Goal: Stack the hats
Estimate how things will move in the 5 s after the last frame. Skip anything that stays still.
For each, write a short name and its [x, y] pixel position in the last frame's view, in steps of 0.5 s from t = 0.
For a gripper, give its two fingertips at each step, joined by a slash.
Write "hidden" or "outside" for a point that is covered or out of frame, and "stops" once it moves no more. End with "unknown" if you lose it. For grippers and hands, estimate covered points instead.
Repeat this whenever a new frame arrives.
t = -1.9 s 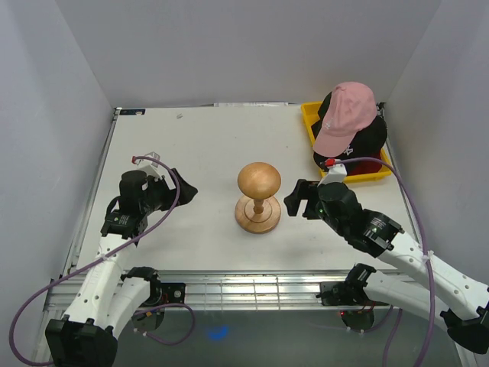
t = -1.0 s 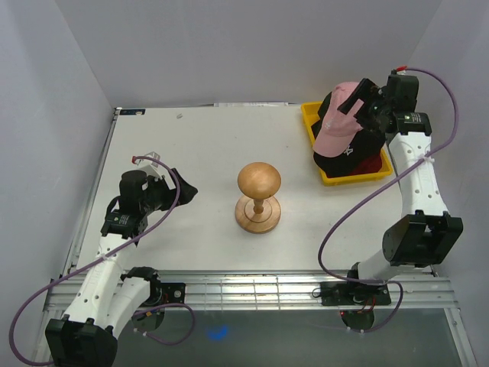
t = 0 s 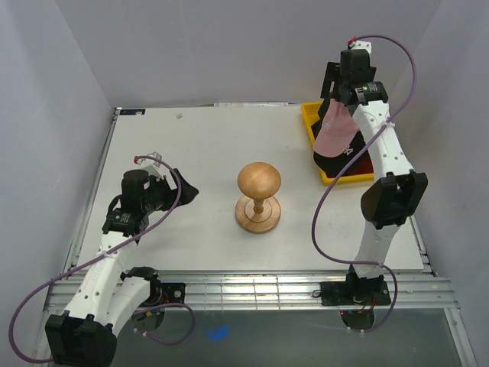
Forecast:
pink baseball cap: [345, 119] [345, 119] [345, 116] [345, 113] [348, 99] [335, 94] [304, 135] [288, 143] [273, 177] [263, 201] [258, 199]
robot's right gripper: [330, 92]/[355, 95] [331, 96]/[355, 96] [337, 100]/[350, 100] [346, 94]/[346, 94] [352, 77]/[352, 77] [348, 62]/[348, 62] [308, 112]/[308, 112] [293, 117]/[293, 117] [264, 162]/[264, 162] [271, 186]/[273, 186] [268, 188]/[278, 187]

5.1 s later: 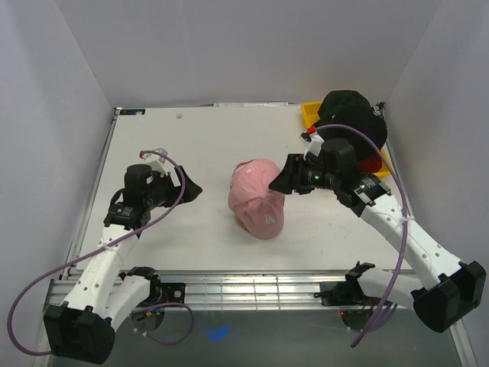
black NY baseball cap: [350, 142] [350, 142] [350, 142] [350, 142] [353, 140] [361, 132] [352, 136] [327, 167] stops
robot's right gripper: [269, 185]/[281, 184] [320, 128]/[336, 132] [371, 128]/[386, 138] [367, 125]/[379, 134] [371, 128]/[373, 129] [376, 112]/[378, 113] [373, 101]/[375, 102] [367, 93]/[367, 93] [324, 140]/[337, 144] [325, 151]/[339, 154] [331, 152]/[334, 153]

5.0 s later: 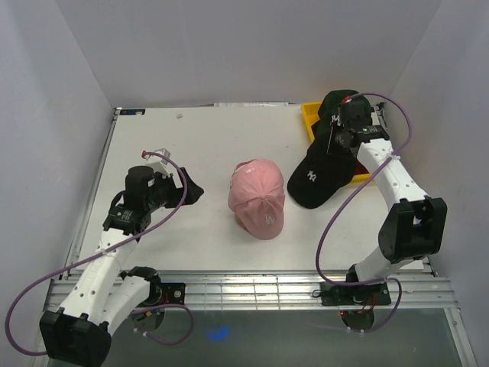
black NY baseball cap: [325, 170] [329, 158] [321, 126] [296, 138] [274, 156] [269, 175] [263, 187] [260, 193] [258, 198] stops
robot's left gripper: [182, 192]/[202, 190] [182, 192]/[202, 190] [182, 192]/[202, 190] [181, 192]/[202, 190] [181, 191]/[201, 189] [179, 191]/[200, 189] [179, 191]/[200, 189] [179, 191]/[200, 189] [180, 192]/[201, 189] [190, 174]/[209, 170] [198, 174]/[217, 171]
robot's right gripper: [331, 152]/[334, 153] [332, 140]/[334, 140] [336, 113]/[338, 113] [319, 121]/[320, 120] [294, 141]/[295, 140] [278, 160]/[279, 159] [268, 171]/[269, 170] [262, 175]/[263, 174] [262, 184]/[263, 183] [259, 193]/[267, 186] [259, 179]/[274, 169]

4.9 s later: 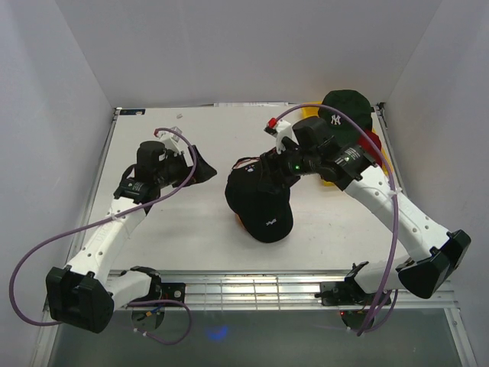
dark green baseball cap: [344, 119] [344, 119] [344, 119] [344, 119] [344, 119] [344, 119] [344, 119] [343, 119] [342, 117] [342, 101] [337, 78]
robot's left gripper: [197, 175]/[215, 171] [205, 172]/[222, 170] [214, 177]/[232, 176] [212, 177]/[230, 175] [210, 168]/[230, 165] [206, 160]/[228, 158] [193, 159]/[216, 156] [180, 179]/[204, 177] [177, 195]/[200, 193] stops
robot's right gripper: [258, 187]/[272, 177] [263, 162]/[280, 155] [265, 164]/[279, 159] [264, 163]/[276, 160] [274, 179]/[283, 178] [281, 176]/[293, 175] [332, 110]/[346, 114] [328, 117]/[345, 121] [339, 120]/[340, 120] [342, 105]/[342, 105] [346, 79]/[346, 79]

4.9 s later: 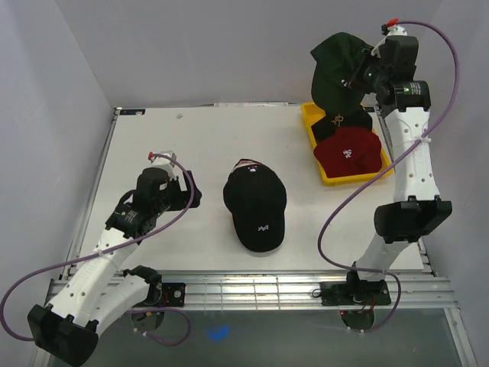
dark green baseball cap: [342, 73] [301, 114] [272, 156] [259, 175] [255, 186] [256, 194] [257, 200] stops
robot's left gripper: [176, 195]/[200, 193] [175, 194]/[199, 192] [173, 193]/[197, 191] [172, 193]/[196, 190] [172, 193]/[196, 190] [174, 188]/[199, 185] [190, 167]/[213, 163] [201, 174]/[222, 170] [206, 177]/[223, 174] stops
robot's right gripper: [347, 78]/[348, 78] [310, 114]/[311, 114] [286, 153]/[286, 153] [269, 174]/[269, 174] [266, 187]/[267, 187] [267, 202]/[267, 202] [268, 213]/[269, 213] [264, 218]/[272, 216] [262, 216]/[274, 213] [264, 210]/[277, 207] [265, 206]/[279, 202]

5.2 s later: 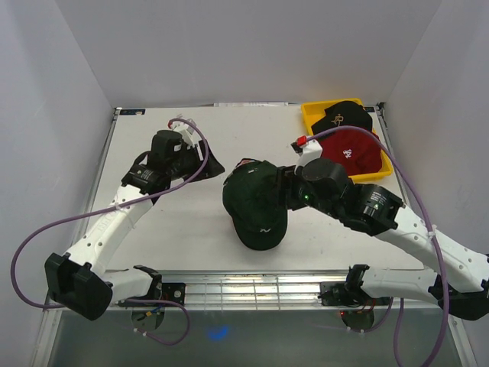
robot's left gripper: [208, 172]/[224, 169] [211, 175]/[227, 172] [215, 176]/[230, 173] [214, 179]/[230, 176] [211, 178]/[229, 175] [210, 169]/[229, 166] [214, 162]/[232, 162] [223, 165]/[239, 167] [230, 165]/[243, 167] [236, 162]/[248, 164] [237, 162]/[250, 163]
robot's right gripper: [267, 193]/[283, 189] [276, 163]/[293, 162] [266, 168]/[279, 167] [262, 168]/[275, 167] [263, 166]/[275, 166] [265, 166]/[278, 165] [262, 161]/[273, 160] [260, 159]/[269, 157] [259, 160]/[268, 159] [263, 161]/[265, 161] [274, 164]/[275, 163]

